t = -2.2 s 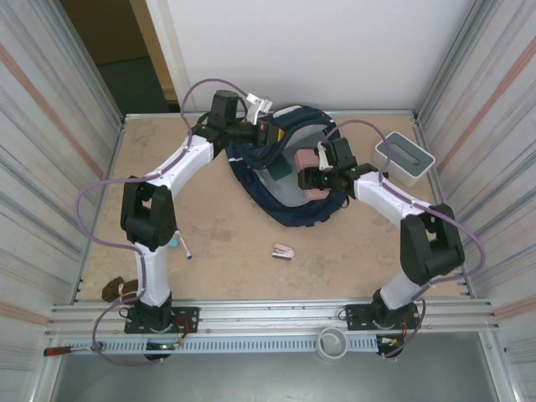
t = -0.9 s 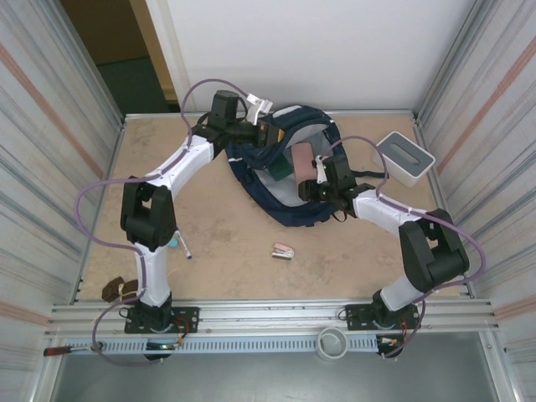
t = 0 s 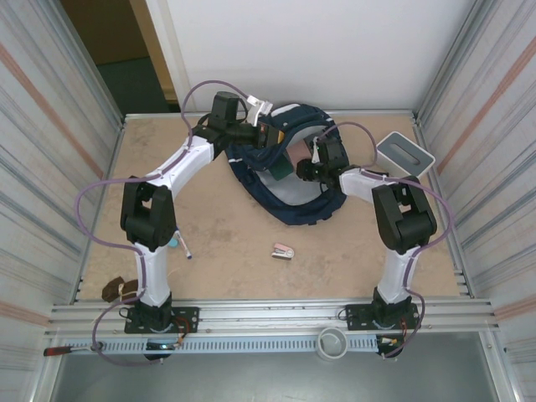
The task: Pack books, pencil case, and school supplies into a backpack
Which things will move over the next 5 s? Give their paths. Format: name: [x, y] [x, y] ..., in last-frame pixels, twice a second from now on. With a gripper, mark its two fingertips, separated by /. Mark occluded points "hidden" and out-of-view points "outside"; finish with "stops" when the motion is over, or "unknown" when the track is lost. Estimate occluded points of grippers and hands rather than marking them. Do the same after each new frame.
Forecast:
navy backpack: [290, 163] [290, 163] [291, 162] [290, 162] [289, 160] [275, 158] [271, 178] stops
robot's left gripper: [282, 133]/[283, 134] [287, 143]/[288, 143] [276, 155]/[289, 164] [254, 132]/[269, 133] [254, 154]/[267, 155] [257, 179]/[270, 181] [271, 176]/[284, 189] [272, 198]/[279, 217] [270, 197]/[274, 208] [270, 199]/[271, 201] [270, 199]/[270, 200]
robot's right gripper: [328, 169]/[335, 169] [333, 173]/[349, 174] [360, 183]/[381, 187] [350, 193]/[371, 197] [348, 186]/[366, 191] [338, 154]/[354, 159] [346, 163]/[367, 166] [355, 190]/[378, 190] [352, 196]/[375, 196] [340, 203]/[362, 199] [324, 205]/[340, 198]

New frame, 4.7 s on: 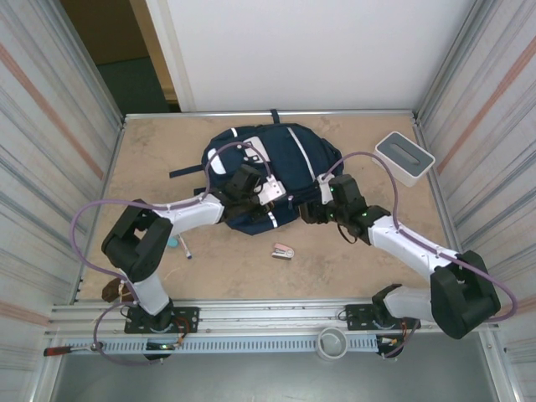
robot's right gripper: [333, 206]/[352, 199] [320, 206]/[335, 199] [317, 199]/[329, 192] [323, 194]/[325, 192] [329, 195]/[332, 194] [335, 197]/[338, 197] [340, 200]/[343, 200] [346, 202]/[347, 202] [342, 202]/[343, 202] stops

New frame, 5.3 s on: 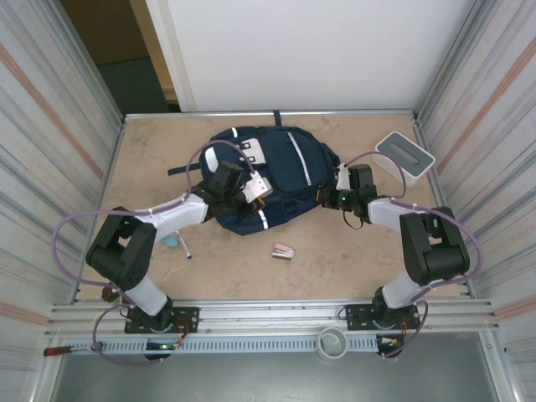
navy backpack: [265, 178] [262, 176] [260, 177] [260, 177] [256, 177] [249, 177] [248, 177] [248, 177] [243, 179] stops
robot's left gripper: [261, 199]/[262, 200] [252, 191]/[259, 203] [283, 186]/[289, 204] [286, 190]/[287, 192] [275, 193]/[276, 196] [258, 188]/[264, 200] [285, 186]/[291, 203] [288, 193]/[289, 195] [272, 196]/[273, 198] [266, 192]/[274, 207] [287, 191]/[292, 204]
robot's right gripper: [345, 199]/[346, 199] [345, 197]/[345, 197] [341, 196]/[342, 196] [341, 198]/[342, 198] [348, 195]/[349, 195] [335, 193]/[335, 193] [331, 192]/[332, 192] [333, 195]/[333, 195] [334, 189]/[334, 189] stops

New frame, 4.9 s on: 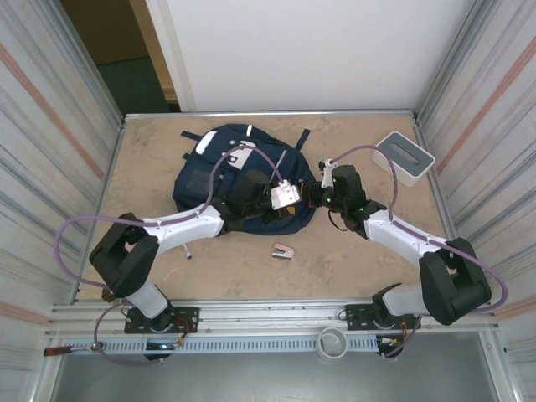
navy backpack: [244, 180] [244, 180] [250, 178] [250, 178] stops
robot's left gripper: [286, 189]/[293, 205] [287, 194]/[287, 195] [265, 191]/[265, 192] [264, 187]/[271, 201] [287, 189]/[291, 200] [279, 190]/[280, 191] [253, 184]/[257, 190] [279, 181]/[286, 197] [285, 188]/[285, 189] [272, 181]/[272, 182] [269, 180]/[269, 181]
robot's right gripper: [332, 184]/[332, 184] [335, 189]/[336, 189] [340, 187]/[341, 187] [337, 187]/[338, 187] [337, 187]/[337, 188] [340, 189]/[340, 189] [333, 186]/[334, 186] [334, 186]/[334, 186] [335, 186]/[335, 186] [332, 174]/[332, 174] [328, 163]/[329, 164]

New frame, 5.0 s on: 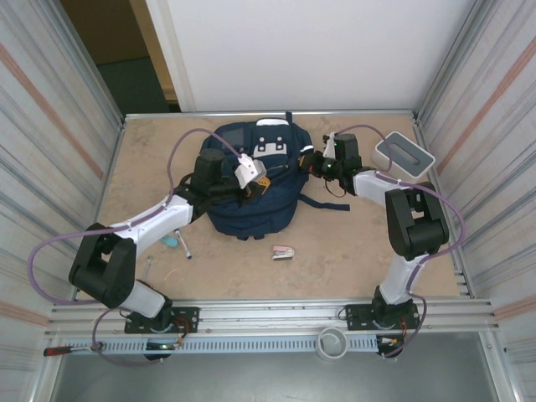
navy backpack: [255, 177] [255, 177] [255, 177] [262, 171] [270, 166] [277, 160] stops
robot's left gripper: [269, 180]/[269, 181] [268, 181]/[269, 182] [268, 182]/[269, 183] [268, 182]/[269, 182] [265, 182]/[265, 183] [226, 155]/[235, 159] [220, 157]/[241, 162] [241, 163]/[266, 173] [238, 166]/[264, 174] [240, 167]/[257, 171] [238, 173]/[246, 175]
robot's right gripper: [328, 163]/[329, 164] [329, 161]/[330, 162] [353, 162]/[364, 165] [333, 156]/[349, 164] [345, 166]/[345, 166] [334, 198]/[337, 199] [330, 189]/[345, 190] [329, 187]/[347, 188] [337, 191]/[355, 193] [334, 194]/[352, 195] [333, 193]/[352, 194]

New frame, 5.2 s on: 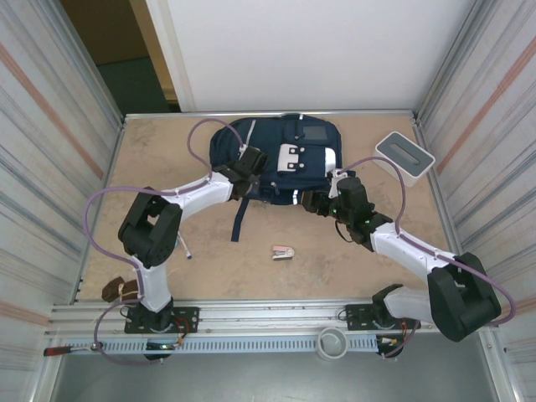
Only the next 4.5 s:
robot's left gripper: [242, 173]/[246, 174] [245, 179]/[246, 179] [250, 181]/[250, 181] [247, 186]/[247, 186] [236, 186]/[237, 186] [255, 193]/[256, 194] [258, 193]/[258, 193] [257, 194]/[257, 194] [248, 195]/[248, 195] [256, 198]/[256, 198]
robot's right gripper: [334, 193]/[353, 194] [336, 193]/[357, 194] [342, 201]/[363, 207] [356, 196]/[357, 196] [361, 186]/[361, 186] [362, 169]/[373, 169] [327, 199]/[348, 204] [324, 200]/[325, 200] [342, 198]/[342, 198] [338, 193]/[353, 197]

